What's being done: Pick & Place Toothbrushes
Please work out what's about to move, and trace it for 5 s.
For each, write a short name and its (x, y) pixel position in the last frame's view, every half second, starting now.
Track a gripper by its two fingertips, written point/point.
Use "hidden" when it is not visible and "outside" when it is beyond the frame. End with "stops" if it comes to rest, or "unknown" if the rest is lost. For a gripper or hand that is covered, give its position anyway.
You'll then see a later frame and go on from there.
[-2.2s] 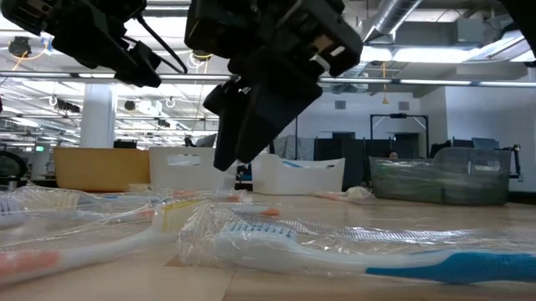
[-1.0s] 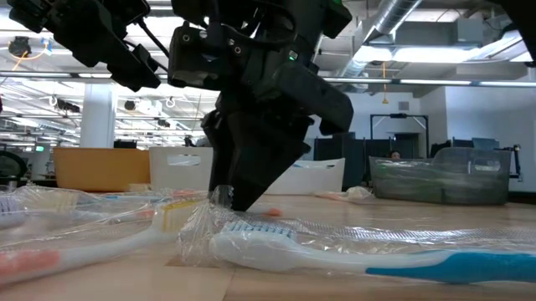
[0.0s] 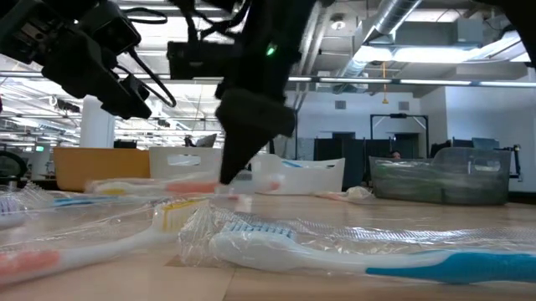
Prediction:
wrapped orange toothbrush: (184, 186) (234, 100) (268, 2) (261, 1) (253, 1) (237, 2) (222, 4) (202, 10) (194, 9) (187, 6) (172, 13)
robot's left gripper: (148, 115)/(128, 101) (159, 93)/(135, 81) (177, 27)/(148, 8) (189, 1)/outside outside outside outside outside outside outside outside
robot's right gripper: (222, 180)/(222, 180) (268, 98)/(268, 97) outside outside outside outside outside (199, 2)/(209, 2) (193, 2)/outside outside outside

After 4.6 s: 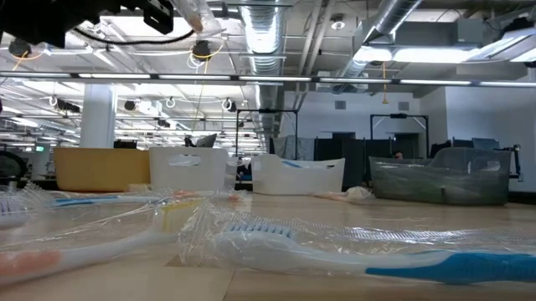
wrapped orange toothbrush: (185, 5) (166, 17) (144, 46) (138, 91) (132, 109) (127, 126) (130, 137) stops
robot's left gripper: outside outside (159, 33)/(159, 33) (155, 90)/(155, 90) (152, 102)/(152, 102) (143, 125)/(142, 125) (140, 141)/(140, 141) (136, 140)/(136, 140) (138, 141)/(138, 140) (142, 141)/(142, 141) (144, 141)/(144, 141)

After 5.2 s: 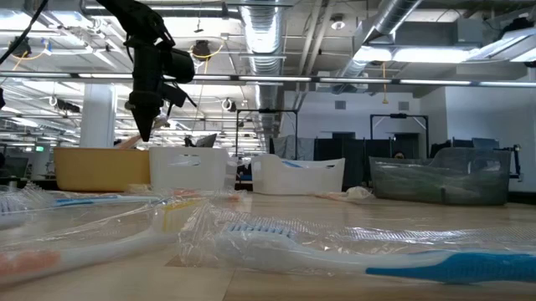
robot's left gripper: (145, 141)/(145, 141) (146, 141)/(145, 141) (144, 141)/(143, 141) (145, 137)/(144, 136) (159, 94)/(154, 88) (106, 111)/(89, 102) (103, 108)/(85, 99) (89, 144)/(70, 136) (0, 85)/outside (8, 119)/outside outside
robot's right gripper: outside outside outside outside outside outside outside/(269, 4) outside/(268, 6) outside/(267, 3) outside outside

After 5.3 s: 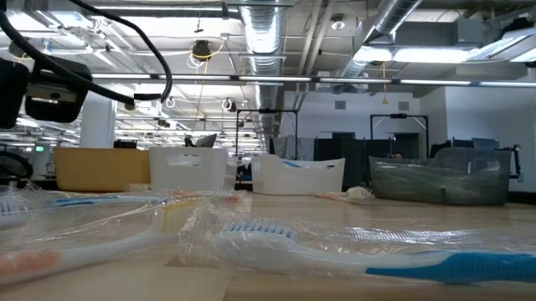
wrapped purple toothbrush: hidden hidden hidden hidden (10, 18) (8, 7) hidden (190, 60) (206, 124) (198, 145) (188, 158)
robot's left gripper: outside outside outside outside outside outside outside (205, 58)/(205, 58) (210, 126)/(211, 126) (197, 148)/(197, 148) (195, 153)/(196, 153)

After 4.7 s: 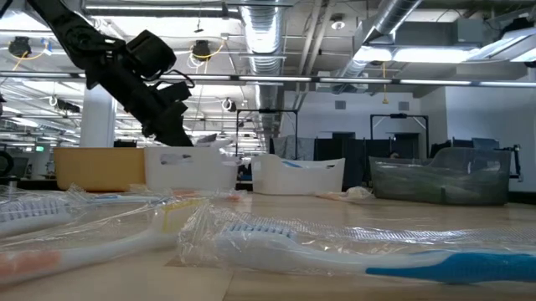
wrapped purple toothbrush: (192, 153) (186, 161) stops
wrapped blue toothbrush: (373, 258) (373, 258) (373, 258) (373, 258) (373, 258) (373, 258) (373, 258) (373, 258) (373, 258) (375, 258) (384, 260)
robot's left gripper: (194, 152)/(194, 152) (193, 154)/(196, 153) (195, 143)/(200, 140) (194, 93)/(187, 78) (134, 16)/outside (124, 10)/outside (125, 16)/outside (127, 11)/outside (127, 8)/outside (129, 4)/outside (128, 3)/outside
robot's right gripper: outside outside outside outside/(450, 22) outside/(513, 61) outside/(492, 146) outside/(481, 184) outside/(474, 191) outside/(472, 222) outside/(466, 219) outside

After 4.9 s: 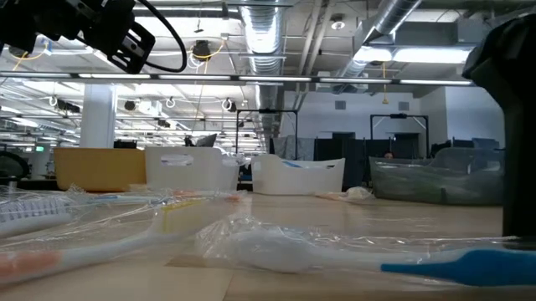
wrapped blue toothbrush: (384, 259) (385, 264) (389, 265) (405, 203) (421, 122) (424, 58) (428, 15) (435, 8) (365, 46) (315, 81) (304, 100)
robot's left gripper: (128, 3)/outside (129, 4)/outside (129, 4)/outside (128, 4)/outside (126, 11)/outside (126, 11)/outside (124, 12)/outside (124, 13)/outside (153, 25)/outside (189, 50)/(173, 35) (208, 71)/(199, 65)
robot's right gripper: outside outside outside outside (518, 124)/(517, 124) (408, 72)/(408, 71) outside outside (362, 59)/(362, 59) (317, 86)/(317, 86) (302, 116)/(302, 116)

